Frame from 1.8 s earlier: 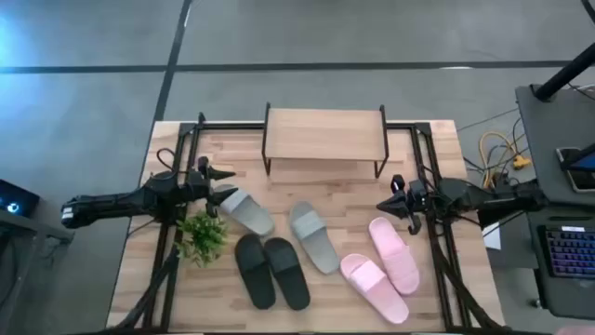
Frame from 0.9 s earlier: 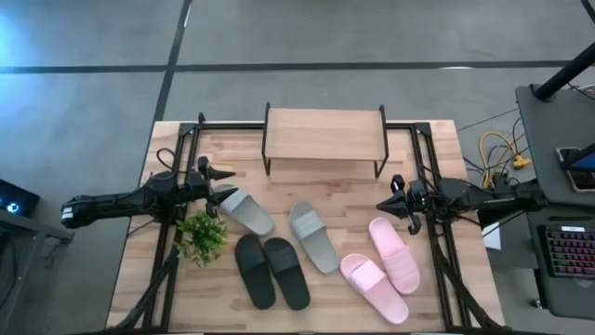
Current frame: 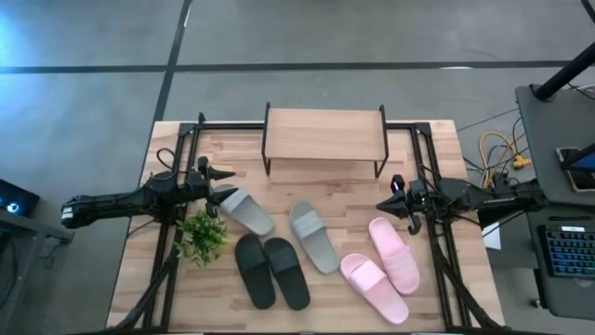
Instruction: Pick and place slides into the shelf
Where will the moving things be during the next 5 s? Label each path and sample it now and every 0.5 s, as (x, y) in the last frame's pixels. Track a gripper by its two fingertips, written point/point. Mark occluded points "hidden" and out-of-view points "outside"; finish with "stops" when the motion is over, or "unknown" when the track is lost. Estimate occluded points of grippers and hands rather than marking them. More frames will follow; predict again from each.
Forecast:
robot's right gripper: (376, 207)/(376, 207) (378, 190)/(378, 190) (383, 174)/(383, 174) (404, 161)/(404, 161) (402, 162)/(402, 162) (389, 167)/(389, 167) (380, 164)/(380, 164) (386, 177)/(386, 177) (384, 197)/(384, 196) (389, 222)/(390, 222) (377, 198)/(377, 198)

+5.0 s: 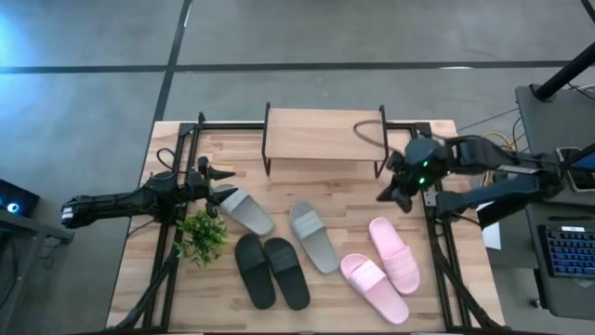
robot's right gripper: (377, 198)/(377, 198) (394, 194)/(394, 194) (388, 204)/(388, 204) (398, 238)/(399, 231) (403, 263)/(403, 255) (403, 262)/(402, 254) (396, 255)/(394, 247) (399, 266)/(397, 249) (396, 267)/(393, 252) (399, 271)/(396, 256) (400, 271)/(397, 257)

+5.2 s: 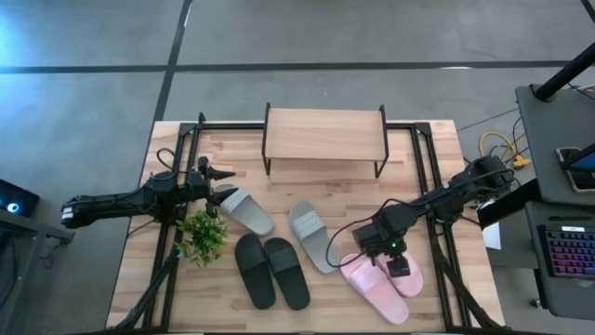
pink slide sandal: (397, 260) (397, 260) (395, 253) (386, 211) (377, 169) (370, 136) (358, 124) (352, 123) (347, 125) stops
robot's right gripper: (398, 272)/(396, 260) (397, 268)/(396, 263) (398, 268)/(398, 267) (393, 259)/(393, 259) (373, 165)/(373, 165) (370, 129)/(370, 130) (366, 113)/(366, 113) (356, 115)/(356, 115) (354, 113)/(354, 114) (356, 109)/(353, 117) (352, 109)/(350, 119)

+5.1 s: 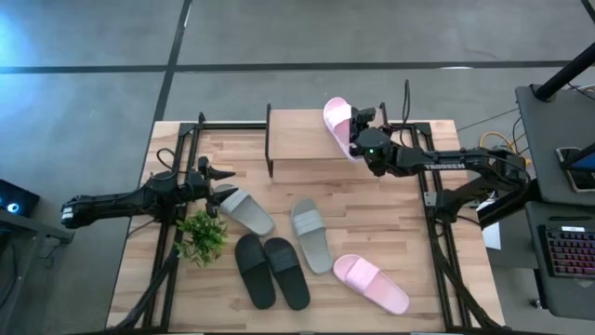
pink slide sandal: (347, 129) (347, 129) (347, 129) (347, 129) (347, 129) (347, 129) (347, 129) (347, 129) (341, 129) (337, 131) (335, 132)
robot's right gripper: (352, 108)/(351, 118) (348, 107)/(350, 116) (331, 142)/(339, 135) (356, 157)/(364, 147) (379, 200)/(385, 187) (379, 161)/(388, 154) (376, 135)/(376, 134) (364, 130)/(364, 130) (355, 130)/(356, 130) (353, 133)/(353, 133) (350, 137)/(350, 137)

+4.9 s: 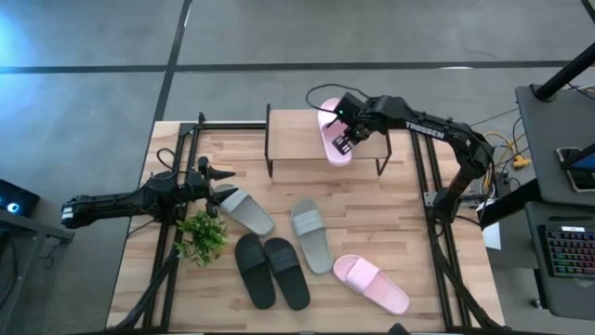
pink slide sandal: (371, 284) (371, 284) (371, 284) (371, 284) (371, 284) (371, 284) (370, 283) (368, 273) (374, 243) (374, 177) (375, 133)
robot's right gripper: (350, 136)/(350, 136) (364, 136)/(365, 135) (384, 181)/(385, 181) (373, 239)/(383, 241) (360, 281)/(372, 282) (357, 295)/(369, 295) (356, 279)/(369, 279) (354, 272)/(358, 272) (361, 242)/(361, 242) (348, 173)/(349, 173) (373, 116)/(373, 117)

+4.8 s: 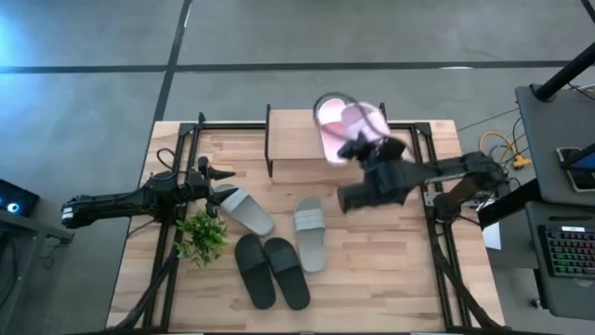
pink slide sandal: (374, 138) (377, 126) (376, 123) (372, 124) (367, 125) stops
robot's right gripper: (362, 131)/(362, 131) (377, 105)/(377, 105) (370, 101)/(370, 101) (365, 107)/(365, 107) (360, 108)/(361, 110) (357, 109)/(361, 116) (357, 114)/(363, 121) (338, 127)/(346, 128) (309, 132)/(312, 130) (304, 126)/(304, 126) (311, 122)/(311, 122)

